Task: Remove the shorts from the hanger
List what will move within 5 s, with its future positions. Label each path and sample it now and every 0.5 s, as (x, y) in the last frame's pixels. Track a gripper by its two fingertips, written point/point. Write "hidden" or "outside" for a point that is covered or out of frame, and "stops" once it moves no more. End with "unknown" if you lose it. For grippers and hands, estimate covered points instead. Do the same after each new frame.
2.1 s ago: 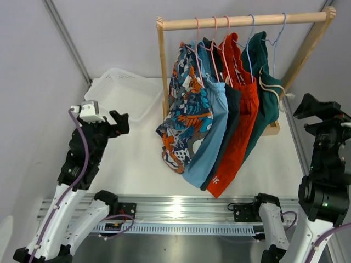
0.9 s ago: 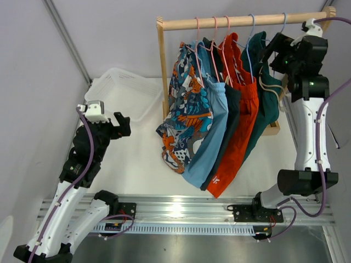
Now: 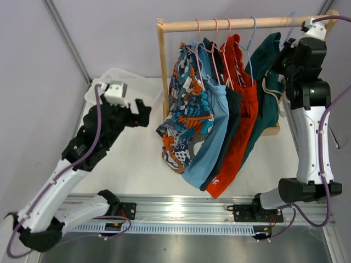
green shorts: (263, 100) (272, 118) (272, 130) (272, 129) (257, 143) (253, 146) (252, 145) (239, 158) (238, 168) (230, 181) (208, 191)
orange shorts: (236, 117) (236, 117) (236, 117) (236, 117) (235, 116) (234, 115) (234, 114) (232, 110) (233, 112) (231, 111) (228, 110)
dark grey shorts: (223, 116) (223, 116) (223, 116) (223, 116) (223, 116) (223, 116) (224, 115) (222, 114) (223, 114) (222, 113) (219, 109)
light blue shorts: (208, 122) (208, 122) (208, 122) (208, 122) (208, 122) (208, 121) (209, 121) (208, 121) (208, 121) (207, 120) (205, 114)
blue wire hanger: (282, 56) (314, 76) (305, 90) (307, 92) (292, 109) (287, 125) (288, 123) (275, 109) (280, 115) (279, 74) (280, 49)
robot's left gripper: (128, 104)/(150, 107) (225, 103)/(246, 124) (259, 153)/(273, 177) (275, 168)/(275, 168) (241, 203)/(241, 203) (247, 194)/(247, 194) (243, 166)/(243, 166) (221, 198)/(221, 198) (249, 157)/(249, 157) (205, 210)/(205, 210) (179, 209)/(179, 209)
robot's right gripper: (278, 57)/(278, 57) (305, 74)/(305, 74) (297, 89)/(297, 89) (299, 90)/(299, 90) (293, 94)/(293, 94) (283, 115)/(283, 115) (286, 112)/(286, 112) (267, 94)/(267, 94) (282, 120)/(282, 120) (279, 67)/(279, 67) (274, 42)/(274, 42)

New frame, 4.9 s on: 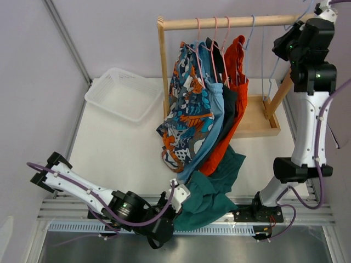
green shorts: (210, 192) (200, 190) (162, 160) (127, 103) (119, 64) (128, 81) (129, 90) stops
orange shorts: (228, 110) (228, 110) (225, 107) (226, 112) (233, 116) (234, 117) (234, 117) (234, 117) (233, 117) (235, 116) (251, 113)
light blue shorts: (205, 115) (207, 107) (205, 104) (203, 111) (205, 117) stops
patterned shorts: (185, 114) (188, 112) (188, 106) (186, 108) stops
blue wire hanger: (280, 47) (279, 64) (276, 53) (291, 59) (286, 60) (285, 61) (284, 58) (282, 60) (283, 61) stops
blue wire hanger: (244, 56) (245, 58) (246, 56) (246, 56) (247, 57) (247, 57) (247, 57) (247, 57) (248, 56) (254, 55) (278, 57)
robot's left gripper: (181, 211)/(181, 211) (174, 187)/(174, 187) (145, 127)/(145, 127) (111, 54)/(111, 54) (91, 4)/(91, 4) (117, 70)/(132, 65) (101, 76)/(121, 68) (112, 120)/(131, 117) (115, 125)/(134, 123) (144, 106)/(165, 112) (227, 126)/(243, 147)
robot's right gripper: (277, 42)/(278, 42) (276, 60)/(277, 60) (276, 81)/(296, 94) (285, 98)/(306, 113) (268, 114)/(287, 126) (269, 116)/(288, 128) (270, 91)/(288, 96) (243, 58)/(259, 65) (244, 62)/(244, 62) (255, 58)/(255, 58) (281, 61)/(281, 61)

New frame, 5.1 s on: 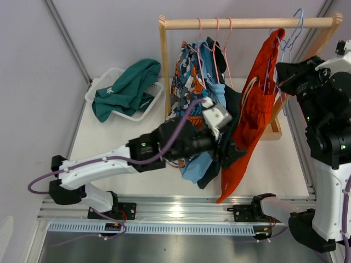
orange shorts: (252, 113) (259, 117) (251, 130) (241, 146) (234, 159) (229, 167) (215, 181) (190, 170) (133, 124) (109, 77) (127, 89)
dark grey shorts: (222, 115) (222, 115) (222, 114) (222, 113) (222, 110) (221, 105) (219, 104) (217, 105) (215, 111) (220, 113) (220, 113)
light blue shorts: (206, 118) (206, 118) (207, 117) (207, 116) (207, 115) (206, 113) (204, 110) (204, 107) (204, 108) (205, 116) (206, 116)
blue wire hanger: (281, 58) (288, 65) (286, 84) (284, 108) (284, 131) (285, 112) (276, 67) (271, 61) (265, 49) (269, 61) (266, 60)
robot's left gripper: (231, 129)/(247, 151) (251, 144)/(265, 166) (257, 163)/(257, 163) (231, 214)/(231, 214) (243, 148)/(243, 148) (218, 178)/(218, 178) (186, 200)/(186, 200) (174, 170)/(174, 170) (117, 71)/(117, 71) (111, 12)/(111, 12) (125, 76)/(141, 72)
robot's right gripper: (281, 63)/(281, 63) (288, 76)/(288, 76) (282, 79)/(282, 79) (275, 85)/(275, 85) (292, 116)/(292, 116) (291, 88)/(291, 88) (279, 48)/(279, 48) (279, 66)/(286, 71) (281, 88)/(300, 101) (266, 114)/(284, 125) (261, 113)/(279, 116)

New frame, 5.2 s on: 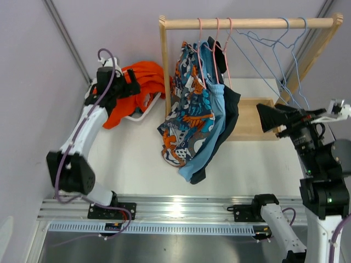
dark grey shorts: (220, 113) (220, 113) (221, 113) (223, 111) (229, 107) (247, 113) (253, 120) (253, 114) (239, 126) (228, 139) (217, 151)
blue wire hanger: (283, 59) (284, 59) (285, 61) (283, 62) (275, 62) (285, 61) (287, 60) (287, 61) (285, 61) stops
blue wire hanger: (265, 59) (269, 60) (269, 61) (272, 61) (270, 61) (279, 61) (276, 59) (278, 60) (273, 61) (269, 63) (271, 63)
pink wire hanger: (224, 58) (224, 58) (225, 58) (228, 56) (241, 52) (273, 63) (277, 71) (276, 74) (270, 95) (284, 117) (267, 84)
robot's left gripper: (122, 90)/(140, 86) (112, 125)/(132, 124) (114, 131)/(133, 131) (113, 131)/(133, 131) (125, 109)/(147, 113) (214, 126)/(231, 146) (246, 136)/(263, 157) (250, 158)/(250, 158) (222, 181)/(222, 181) (238, 112)/(238, 112) (196, 175)/(196, 175)
robot's right gripper: (259, 102)/(276, 103) (228, 60)/(244, 64) (221, 58)/(232, 60) (222, 64)/(222, 65) (235, 56)/(236, 56) (265, 69)/(265, 69) (268, 77)/(268, 77) (268, 79)/(268, 79) (263, 87)/(263, 87) (281, 121)/(281, 121) (267, 70)/(267, 71)

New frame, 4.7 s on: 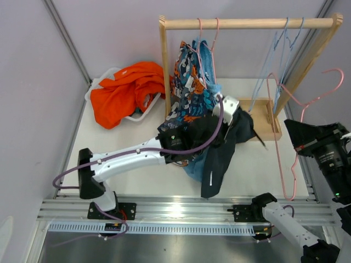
dark grey shorts: (225, 144) (214, 154) (193, 169) (163, 170) (130, 147) (130, 108) (127, 97) (125, 102) stops
light blue shorts: (206, 113) (202, 109) (202, 108) (200, 108) (202, 115) (209, 119) (212, 119) (212, 119) (212, 119) (212, 119) (215, 117)
blue wire hanger: (285, 61) (282, 61) (282, 62) (284, 62) (284, 61) (286, 61) (294, 60) (289, 59) (286, 59) (288, 60) (285, 60)
blue wire hanger: (269, 63) (272, 62) (273, 62) (272, 62) (273, 62) (270, 61) (273, 60) (270, 59) (271, 59) (276, 60) (275, 60)
pink wire hanger: (291, 125) (257, 66) (257, 69) (258, 75) (257, 65) (253, 64) (252, 64) (256, 61) (253, 60) (253, 61) (252, 63)
robot's left gripper: (229, 123)/(229, 123) (194, 188)/(194, 188) (175, 196)/(175, 196) (139, 144)/(139, 144) (123, 108)/(123, 108) (104, 51)/(104, 51) (90, 25)/(90, 25) (117, 77)/(134, 72) (108, 116)/(129, 115) (113, 132)/(132, 131) (114, 131)/(133, 131)
robot's right gripper: (287, 118)/(287, 118) (254, 62)/(254, 63) (249, 52)/(250, 52) (251, 73)/(252, 74) (250, 63)/(250, 63) (247, 59)/(247, 60) (238, 75)/(255, 85) (255, 88)/(270, 89) (216, 60)/(232, 61) (212, 59)/(223, 61) (213, 62)/(213, 62)

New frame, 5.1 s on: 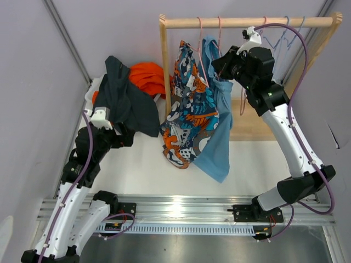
light blue shorts: (216, 116) (225, 111) (235, 114) (234, 116) (236, 115) (237, 118) (225, 136) (209, 152) (204, 162) (184, 157) (145, 110)
patterned shorts: (188, 111) (188, 111) (188, 111) (188, 111) (188, 111) (188, 111) (188, 112) (184, 113) (186, 112) (189, 104) (182, 105)
pink wire hanger: (217, 55) (236, 50) (246, 58) (250, 62) (253, 69) (261, 91) (271, 130) (262, 90) (250, 73) (245, 66) (243, 65)
robot's left gripper: (115, 131)/(134, 131) (164, 99)/(184, 110) (230, 130)/(246, 149) (242, 135)/(252, 147) (238, 167)/(238, 167) (237, 174)/(237, 174) (230, 93)/(230, 93) (212, 195)/(212, 195) (183, 199)/(183, 199) (162, 144)/(162, 144) (89, 11)/(89, 11)
robot's right gripper: (214, 62)/(214, 62) (235, 57)/(235, 57) (237, 69)/(237, 69) (243, 72)/(243, 72) (244, 74)/(244, 74) (257, 78)/(257, 78) (264, 127)/(265, 128) (249, 79)/(249, 79) (238, 58)/(239, 58) (237, 69)/(242, 72) (238, 93)/(255, 100)

